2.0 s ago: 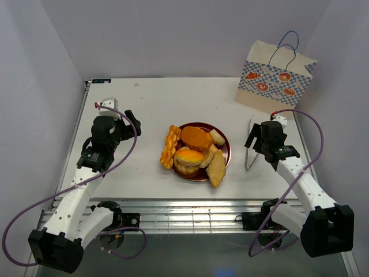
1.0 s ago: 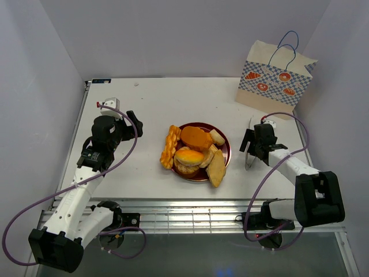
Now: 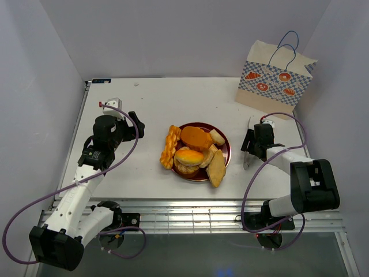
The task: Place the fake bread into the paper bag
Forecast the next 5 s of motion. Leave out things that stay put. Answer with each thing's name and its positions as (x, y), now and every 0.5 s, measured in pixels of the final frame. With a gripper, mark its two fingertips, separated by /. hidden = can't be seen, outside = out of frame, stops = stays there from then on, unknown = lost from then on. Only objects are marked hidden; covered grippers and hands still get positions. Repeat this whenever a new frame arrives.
metal tongs: (251, 143) (255, 143) (256, 142) (254, 138) (247, 133) (236, 136) (228, 151) (225, 154) (224, 155) (225, 149) (230, 129)
orange bread slice: (196, 138) (196, 138) (196, 138) (196, 138) (196, 138) (196, 138) (196, 138) (196, 138) (196, 138) (197, 132) (205, 111)
robot's right gripper: (245, 147)/(258, 151) (249, 148)/(259, 151) (253, 147)/(264, 149) (250, 142)/(261, 143) (244, 135)/(255, 134) (234, 143)/(243, 142) (228, 155)/(236, 155) (226, 158)/(233, 158) (224, 159)/(228, 160) (225, 152)/(229, 153) (228, 138)/(232, 138)

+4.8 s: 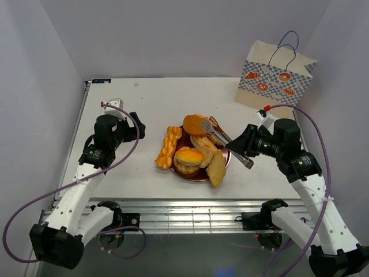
metal tongs: (226, 142) (238, 104) (253, 73) (275, 65) (281, 67) (280, 63) (264, 82) (243, 109) (226, 137) (218, 155) (211, 161)
orange bread slice: (198, 125) (217, 83) (238, 49) (265, 43) (270, 46) (259, 60) (255, 63) (254, 61) stops
robot's right gripper: (226, 145)/(230, 146) (234, 111)/(239, 111) (250, 76)/(256, 77) (276, 68)/(281, 71) (280, 69)/(285, 72) (276, 65)/(284, 71) (274, 66)/(282, 71) (252, 98)/(259, 100) (226, 146)/(233, 144) (222, 166)/(228, 160) (213, 170)/(219, 161)

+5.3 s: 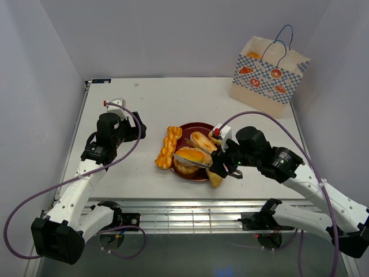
metal tongs: (207, 160) (206, 163) (206, 162) (209, 155) (222, 128) (257, 89) (288, 71) (299, 67) (299, 65) (298, 62) (297, 60)
oval golden bun: (189, 157) (189, 157) (190, 154) (192, 142) (213, 106) (257, 68) (291, 52) (302, 52) (301, 51) (299, 50) hidden
robot's right gripper: (209, 169)/(216, 160) (205, 171)/(213, 161) (207, 167)/(211, 162) (207, 158)/(211, 153) (221, 130)/(227, 128) (254, 93)/(261, 93) (290, 72)/(295, 74) (292, 69)/(297, 72) (289, 67)/(293, 69) (294, 66)/(298, 69) (294, 65)/(299, 68)

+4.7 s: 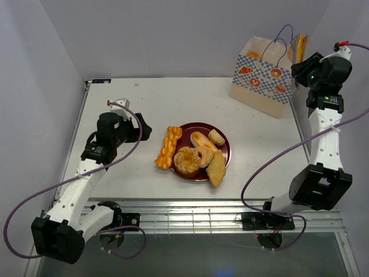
metal tongs: (298, 62) (297, 59) (295, 57) (290, 63) (272, 90) (247, 120) (232, 143) (215, 158) (193, 172) (181, 182) (181, 178)
robot's left gripper: (134, 129)/(151, 129) (134, 130)/(151, 129) (135, 130)/(151, 129) (134, 130)/(151, 129) (132, 129)/(149, 128) (128, 128)/(145, 127) (126, 129)/(144, 127) (123, 128)/(142, 126) (116, 127)/(135, 123) (113, 126)/(132, 121) (117, 126)/(136, 122)
robot's right gripper: (294, 66)/(299, 69) (294, 61)/(300, 66) (290, 58)/(299, 64) (289, 64)/(299, 69) (273, 95)/(283, 97) (243, 129)/(251, 127) (233, 154)/(241, 151) (220, 163)/(227, 159) (191, 180)/(197, 171) (180, 188)/(186, 176) (177, 186)/(183, 175)

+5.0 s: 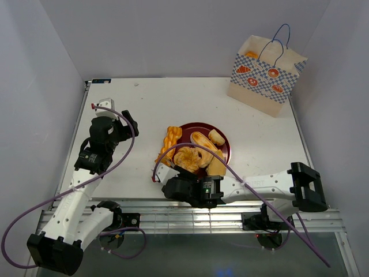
metal tongs: (181, 178) (181, 177) (178, 172) (197, 145) (215, 119) (232, 95) (248, 70) (256, 62) (259, 64) (259, 62) (239, 92)
braided bread: (169, 148) (170, 145) (166, 143) (184, 115) (203, 89) (222, 67) (240, 45) (251, 40) (256, 48) (262, 57) (265, 61)
robot's right gripper: (177, 186)/(184, 175) (178, 182)/(182, 175) (177, 179)/(181, 174) (189, 156)/(193, 153) (214, 123)/(218, 122) (241, 76)/(246, 77) (255, 59)/(259, 60) (255, 67)/(258, 68) (256, 69)/(262, 72) (258, 61)/(266, 64) (243, 93)/(250, 92)

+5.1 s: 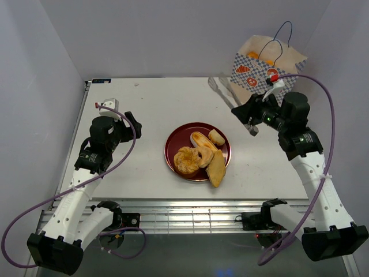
metal tongs: (232, 103) (222, 144) (212, 170) (207, 180) (207, 179) (208, 177) (207, 180) (207, 181) (207, 178) (200, 170) (197, 152)
round crusty pastry: (187, 162) (187, 162) (187, 162) (187, 162) (187, 162) (187, 162) (187, 162) (187, 162) (186, 161) (179, 150) (177, 128)
robot's right gripper: (232, 109)/(239, 107) (218, 159)/(224, 154) (214, 176)/(218, 170) (209, 187)/(214, 180) (208, 185)/(214, 177) (207, 181)/(213, 175) (208, 185)/(213, 179) (208, 186)/(212, 182) (207, 182)/(210, 179) (201, 171)/(204, 168) (197, 160)/(200, 157)

